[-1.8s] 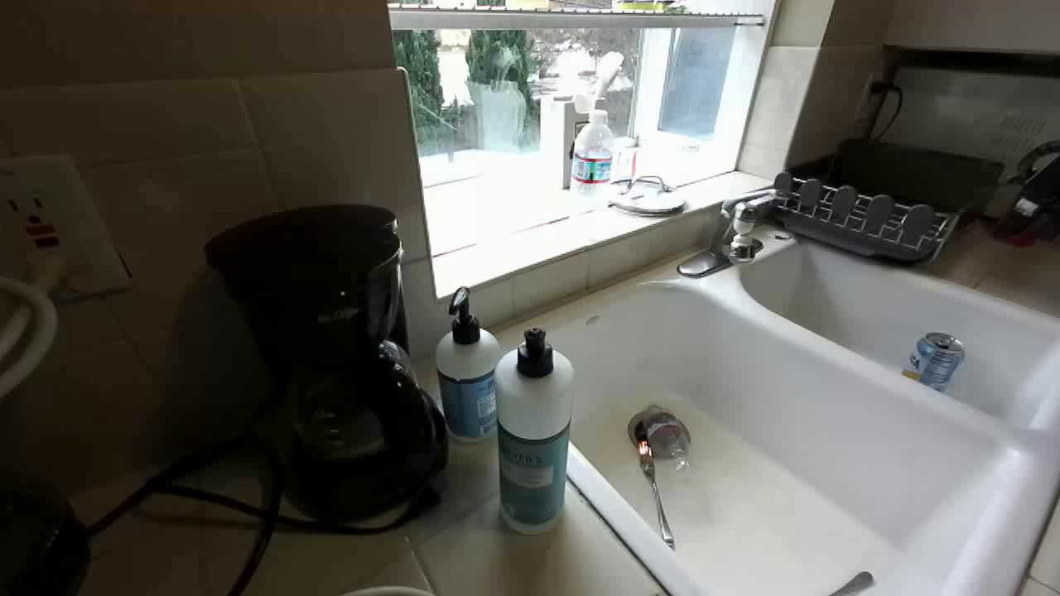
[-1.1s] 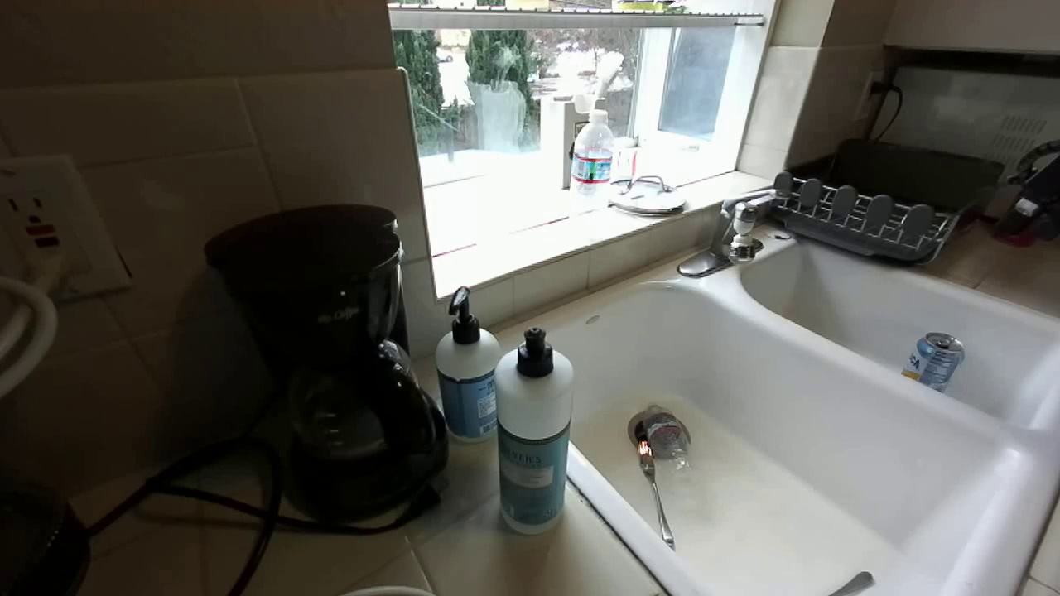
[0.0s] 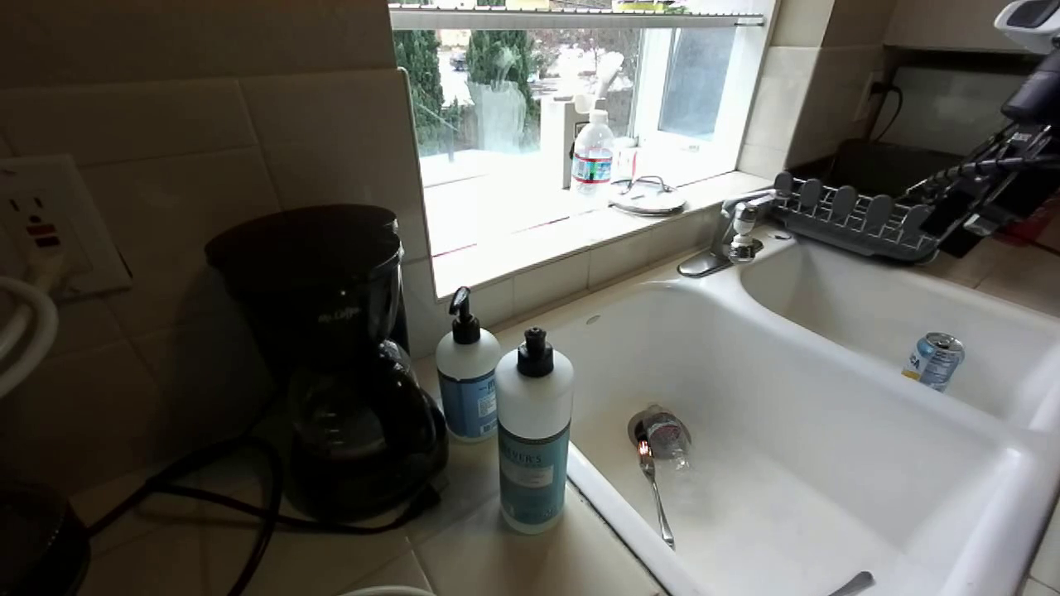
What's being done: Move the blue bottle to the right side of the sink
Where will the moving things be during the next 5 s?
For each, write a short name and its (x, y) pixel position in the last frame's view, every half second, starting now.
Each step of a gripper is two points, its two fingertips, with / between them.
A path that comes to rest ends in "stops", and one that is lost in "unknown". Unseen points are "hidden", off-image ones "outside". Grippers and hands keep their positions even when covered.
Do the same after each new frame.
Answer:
white bottle with teal-blue label and black cap: (533, 437) (533, 437) (533, 437) (533, 437) (533, 437) (533, 437) (533, 437) (533, 437) (533, 437) (532, 435) (533, 412)
black two-finger gripper: (951, 252)/(901, 212) (899, 259)/(847, 223) (888, 277)/(827, 234) (850, 318)/(774, 260) (739, 355)/(662, 279) (637, 336)/(594, 263) (605, 356)/(586, 280) (575, 376)/(576, 300) (547, 385)/(554, 319) (528, 378)/(538, 337) (529, 346)/(538, 326)

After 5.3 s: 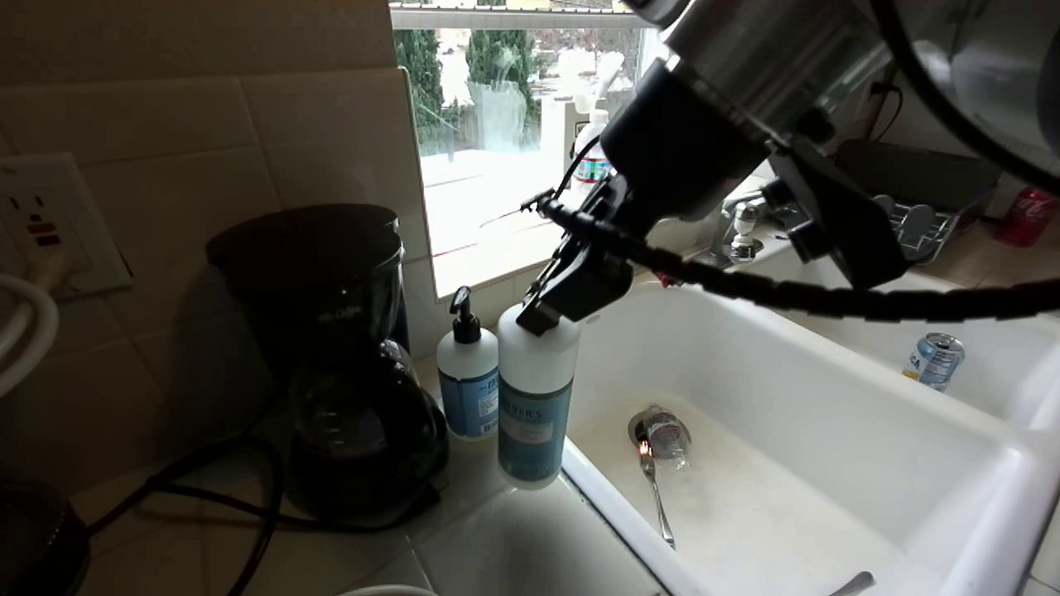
white bottle with teal-blue label and black cap: (535, 392) (656, 291) (819, 252) (926, 209) (927, 207) (963, 172) (975, 111) (965, 89) (939, 98) (909, 113) (879, 127)
black two-finger gripper: (533, 324)/(542, 306) (674, 213)/(680, 200) (854, 176)/(850, 165) (972, 134)/(966, 124) (974, 133)/(967, 123) (1010, 100)/(1001, 91) (1022, 43)/(1010, 37) (1012, 24)/(1000, 19) (981, 37)/(968, 33) (945, 57)/(932, 53) (909, 76)/(896, 73)

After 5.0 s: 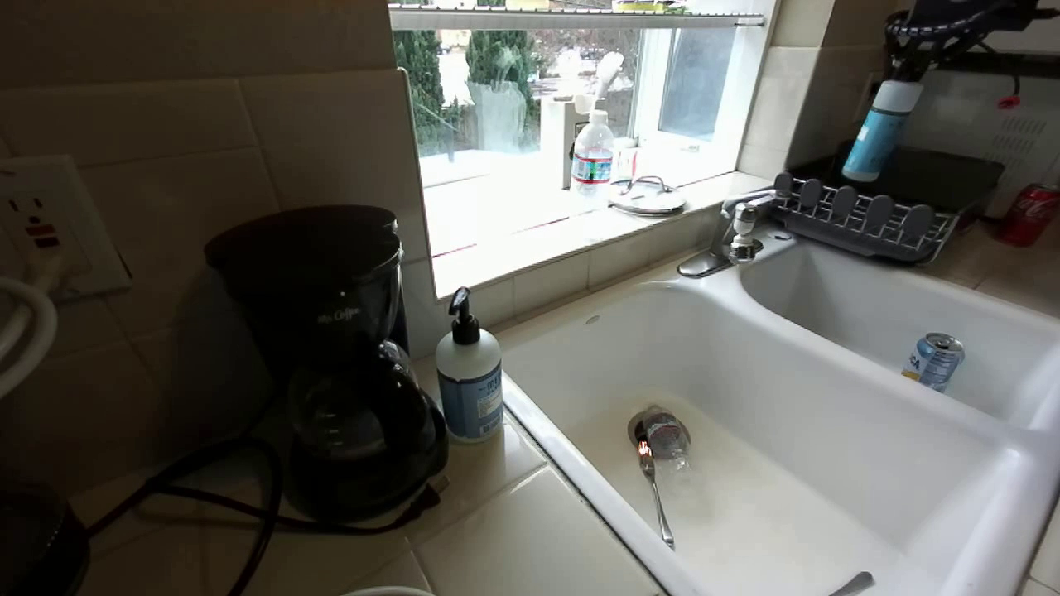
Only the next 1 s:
white bottle with teal-blue label and black cap: (879, 127) (862, 140) (845, 152)
black two-finger gripper: (909, 76)/(896, 73) (890, 92)/(877, 89) (870, 109)/(857, 105)

